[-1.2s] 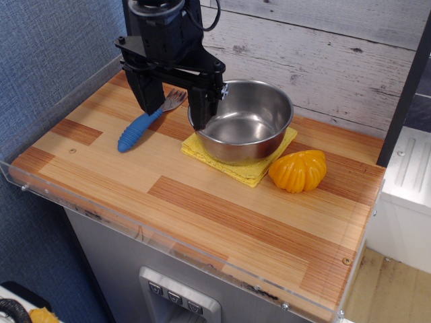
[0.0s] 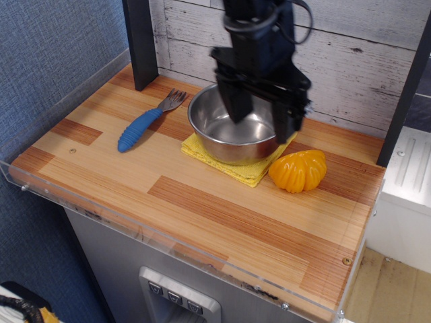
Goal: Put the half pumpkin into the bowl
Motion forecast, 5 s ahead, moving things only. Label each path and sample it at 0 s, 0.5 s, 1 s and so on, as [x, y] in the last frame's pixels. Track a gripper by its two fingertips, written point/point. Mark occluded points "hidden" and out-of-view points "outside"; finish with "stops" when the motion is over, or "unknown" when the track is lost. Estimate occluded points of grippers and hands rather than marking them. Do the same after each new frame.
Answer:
orange half pumpkin: [298, 171] [298, 171] [298, 171] [298, 171] [295, 169] [306, 155] [270, 94] [226, 68] [208, 85] [221, 112] [235, 131]
black robot gripper: [240, 121]/[284, 142] [284, 130]/[325, 154] [300, 138]/[338, 165] [292, 150]/[326, 178] [290, 157]/[317, 182] [304, 143]/[329, 165] [266, 83]/[295, 101] [221, 59]/[250, 73] [200, 77]/[230, 90] [217, 103]/[252, 116] [237, 120]/[281, 135]

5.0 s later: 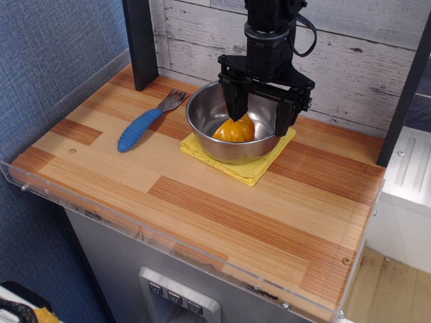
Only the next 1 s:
black robot gripper: [237, 120]/[281, 135] [210, 82]/[262, 94] [178, 63]/[233, 71]

